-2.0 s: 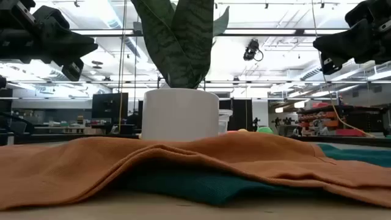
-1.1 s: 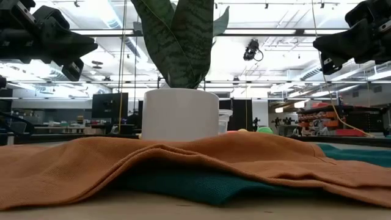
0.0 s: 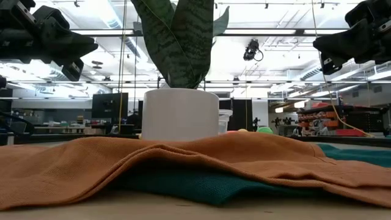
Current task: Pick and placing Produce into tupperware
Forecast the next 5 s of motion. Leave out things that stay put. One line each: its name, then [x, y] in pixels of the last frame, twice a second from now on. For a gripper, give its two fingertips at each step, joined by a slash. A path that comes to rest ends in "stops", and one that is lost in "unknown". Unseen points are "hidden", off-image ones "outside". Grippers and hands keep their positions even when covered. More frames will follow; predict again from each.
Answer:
robot's left gripper: [96, 46]/[94, 42] [96, 46]/[94, 42] [96, 46]/[94, 42] [96, 46]/[94, 41] [96, 46]/[94, 41] [96, 45]/[95, 44] [98, 47]/[98, 46] [98, 46]/[98, 45] [95, 16]/[95, 15] [95, 6]/[95, 3] [110, 2]/outside
robot's right gripper: [315, 43]/[315, 43] [315, 43]/[315, 43] [315, 43]/[315, 43] [315, 43]/[315, 43] [315, 43]/[315, 43] [315, 43]/[315, 43] [315, 43]/[315, 43] [311, 45]/[311, 45] [304, 27]/[304, 27] [316, 5]/[316, 5] outside

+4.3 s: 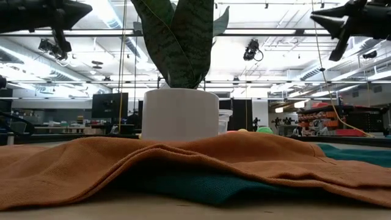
robot's left gripper: [91, 6]/[91, 5] [106, 5]/[107, 3] [115, 12]/[116, 10] [124, 17]/[126, 15] [136, 43]/[137, 42] [139, 47]/[140, 46] [142, 56]/[143, 55] [145, 66]/[148, 63] stops
robot's right gripper: [312, 14]/[312, 14] outside [275, 10]/[275, 10] [255, 27]/[255, 27] [244, 60]/[244, 61] [239, 74]/[240, 74] [230, 85]/[231, 87] [237, 100]/[249, 104] [249, 111]/[267, 110] [247, 110]/[265, 109] [245, 111]/[263, 111]

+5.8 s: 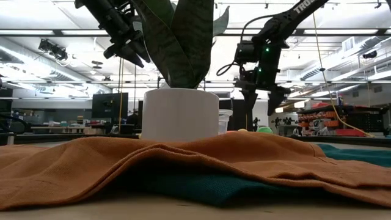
green toy fruit: [265, 134] [265, 134] [265, 134] [265, 134] [265, 134] [265, 134] [264, 134] [262, 130] [255, 99] hidden hidden
robot's left gripper: [144, 66]/[150, 62] [143, 67]/[149, 62] [143, 67]/[149, 62] [143, 67]/[149, 62] [143, 67]/[149, 62] [143, 67]/[149, 62] [143, 67]/[149, 62] [143, 67]/[149, 62] [143, 67]/[149, 62] [143, 67]/[149, 62] [136, 71]/[143, 67]
robot's right gripper: [248, 116]/[267, 117] [246, 117]/[265, 118] [249, 129]/[268, 130] [254, 140]/[272, 140] [254, 141]/[271, 141] [255, 141]/[269, 141] [255, 140]/[266, 141] [253, 135]/[265, 136] [246, 103]/[257, 107] [229, 59]/[235, 71] [195, 45]/[199, 57]

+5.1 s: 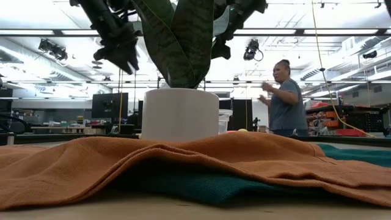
robot's left gripper: [130, 74]/[137, 71] [114, 81]/[120, 78] stops
robot's right gripper: [194, 49]/[198, 61] [196, 78]/[200, 88] [195, 85]/[199, 94] [194, 104]/[199, 112] [198, 120]/[202, 127] [194, 123]/[200, 127] [198, 126]/[200, 126] [205, 128]/[206, 127] stops

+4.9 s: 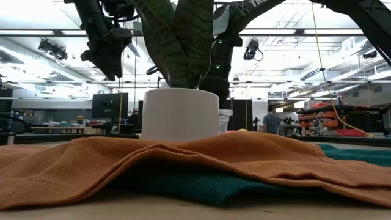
robot's left gripper: [115, 80]/[121, 78] [115, 80]/[121, 78] [115, 80]/[121, 78] [117, 80]/[123, 77] [121, 78]/[127, 75] stops
robot's right gripper: [206, 128]/[207, 128] [207, 128]/[207, 128] [209, 87]/[212, 91] [226, 84]/[238, 89] [218, 98]/[231, 104] [217, 90]/[230, 98] [225, 119]/[240, 120] [236, 125]/[253, 125] [231, 125]/[250, 125] [229, 127]/[248, 129] [235, 139]/[254, 139]

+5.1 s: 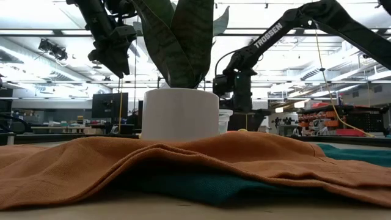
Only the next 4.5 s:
yellow toy fruit: [243, 135] [243, 135] [240, 135] [237, 122] [245, 96] [261, 68] [246, 81] [215, 95] hidden hidden
robot's left gripper: [123, 78]/[129, 75] [123, 78]/[129, 75] [123, 78]/[129, 75] [123, 78]/[129, 75] [123, 78]/[129, 75] [123, 78]/[129, 74] [113, 81]/[119, 78] [105, 82]/[111, 80] [102, 83]/[107, 80] [101, 83]/[106, 80]
robot's right gripper: [232, 138]/[251, 139] [231, 138]/[247, 139] [234, 138]/[243, 139] [233, 129]/[241, 130] [237, 78]/[244, 81] [276, 44]/[279, 50] [237, 86]/[238, 90] [215, 95]/[216, 100] [196, 100]/[197, 105] [199, 118]/[200, 122]

